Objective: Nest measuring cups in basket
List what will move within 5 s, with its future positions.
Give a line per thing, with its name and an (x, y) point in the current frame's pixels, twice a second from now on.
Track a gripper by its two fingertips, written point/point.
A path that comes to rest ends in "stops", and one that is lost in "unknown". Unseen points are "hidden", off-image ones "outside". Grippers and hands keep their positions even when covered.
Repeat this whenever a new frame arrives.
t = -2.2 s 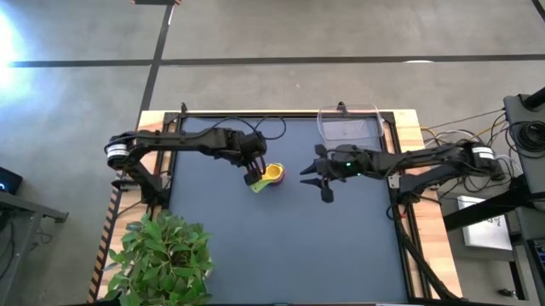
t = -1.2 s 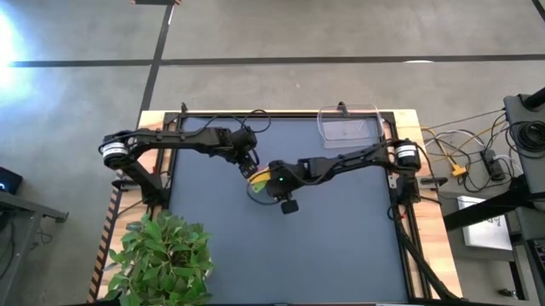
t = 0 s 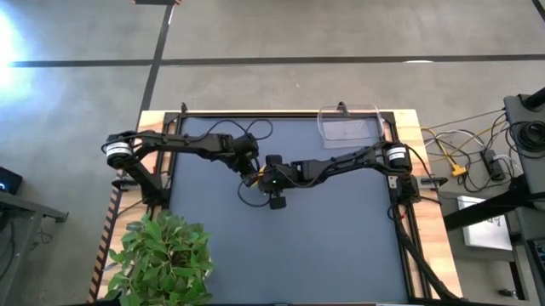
stack of colorful measuring cups: (267, 174) (268, 173) (269, 172) (270, 172) (271, 171) (273, 170) (277, 169) (283, 166) (289, 163) (283, 168) (278, 173)
robot's left gripper: (250, 169)/(254, 174) (246, 165)/(250, 171) (253, 164)/(256, 170) (255, 167)/(262, 183) (252, 168)/(260, 185) (258, 169)/(263, 179) (263, 171)/(265, 177) (270, 169)/(273, 175) (276, 165)/(278, 171) (265, 170)/(267, 176) (261, 171)/(267, 183)
robot's right gripper: (262, 184)/(262, 182) (269, 189)/(268, 187) (290, 185)/(290, 182) (302, 178)/(302, 176) (302, 179)/(302, 176) (302, 179)/(302, 176) (303, 179)/(303, 177) (303, 180)/(303, 177) (305, 171)/(306, 168) (307, 163)/(307, 161) (308, 162)/(309, 160)

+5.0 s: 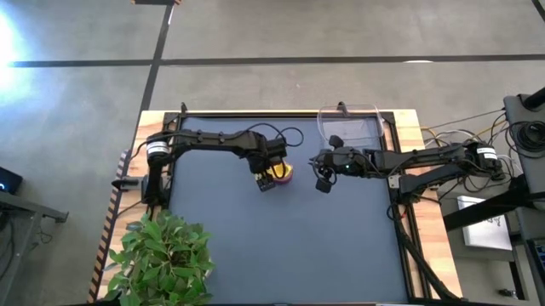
stack of colorful measuring cups: (278, 173) (278, 173) (278, 173) (278, 173) (278, 173) (278, 173) (278, 173) (278, 174) (279, 176) (284, 178) (289, 178)
robot's left gripper: (261, 171)/(267, 183) (263, 158)/(267, 172) (261, 151)/(262, 153) (256, 163)/(256, 163) (258, 176)/(258, 176) (270, 183)/(270, 183) (265, 172)/(265, 172) (263, 161)/(263, 161) (268, 166)/(268, 166) (273, 178)/(273, 178) (273, 182)/(273, 182)
robot's right gripper: (308, 162)/(309, 160) (307, 169)/(307, 167) (307, 174)/(307, 174) (295, 179)/(295, 179) (291, 171)/(291, 171) (286, 157)/(286, 157) (292, 159)/(292, 159) (293, 171)/(293, 171) (290, 166)/(290, 166) (285, 161)/(285, 161) (293, 154)/(293, 154)

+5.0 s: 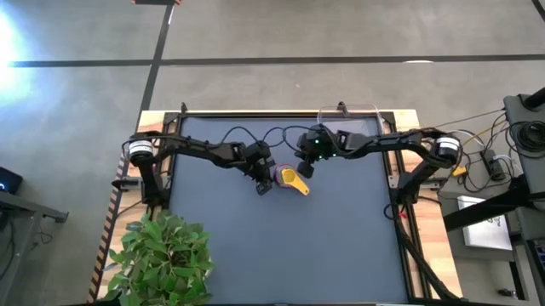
robot's left gripper: (273, 182)/(273, 182) (270, 170)/(270, 170) (281, 167)/(281, 167) (285, 171)/(285, 171) (282, 169)/(282, 169) (282, 165)/(282, 165) (280, 162)/(280, 162) (280, 163)/(280, 163) (280, 163)/(280, 163) (283, 167)/(283, 167) (289, 167)/(289, 167)
robot's right gripper: (293, 154)/(293, 154) (302, 163)/(302, 162) (297, 178)/(300, 168) (298, 178)/(300, 168) (298, 177)/(301, 167) (296, 178)/(300, 165) (293, 180)/(299, 163) stops

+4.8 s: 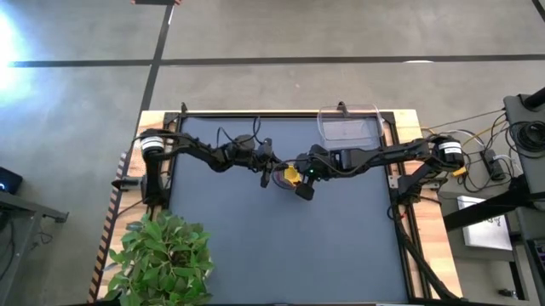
stack of colorful measuring cups: (290, 176) (290, 176) (292, 177) (292, 177) (292, 177) (292, 177) (292, 175) (291, 173) (301, 154) (313, 133) (330, 118)
robot's left gripper: (289, 168)/(289, 168) (288, 167)/(288, 167) (288, 167)/(288, 167) (288, 167)/(288, 167) (288, 167)/(288, 167) (288, 167)/(288, 167) (288, 167)/(288, 167) (285, 165)/(285, 165) (273, 159)/(273, 159) stops
robot's right gripper: (293, 183)/(300, 165) (294, 183)/(301, 166) (293, 189)/(302, 172) (295, 188)/(304, 172) (295, 192)/(305, 176) (296, 191)/(303, 177) (299, 186)/(303, 179) (302, 181)/(304, 175) (305, 172)/(306, 165) (324, 139)/(327, 132) (342, 122)/(345, 116)

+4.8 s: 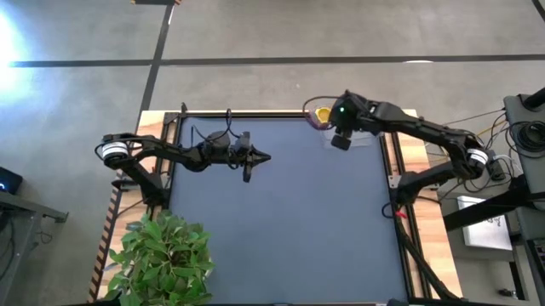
stack of colorful measuring cups: (325, 118) (338, 118) (337, 126) stops
robot's left gripper: (271, 158)/(271, 158) (271, 158)/(271, 158) (271, 158)/(271, 158) (271, 158)/(271, 158) (271, 160)/(271, 160) (263, 159)/(263, 159) (236, 152)/(236, 152) (223, 149)/(223, 149) (222, 156)/(222, 156) (224, 159)/(224, 159) (224, 165)/(224, 165)
robot's right gripper: (335, 126)/(338, 119) (349, 124)/(352, 118) (348, 131)/(350, 125) (348, 127)/(351, 119) (344, 118)/(348, 112) (340, 122)/(341, 120) (348, 131)/(348, 129) (359, 128)/(360, 127) (356, 139)/(357, 138) (353, 142)/(354, 141) (353, 142)/(354, 141)

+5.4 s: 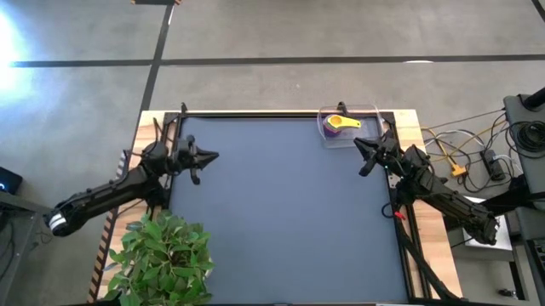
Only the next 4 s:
robot's left gripper: (219, 156)/(219, 156) (210, 154)/(210, 154) (214, 164)/(214, 164) (215, 170)/(215, 170) stops

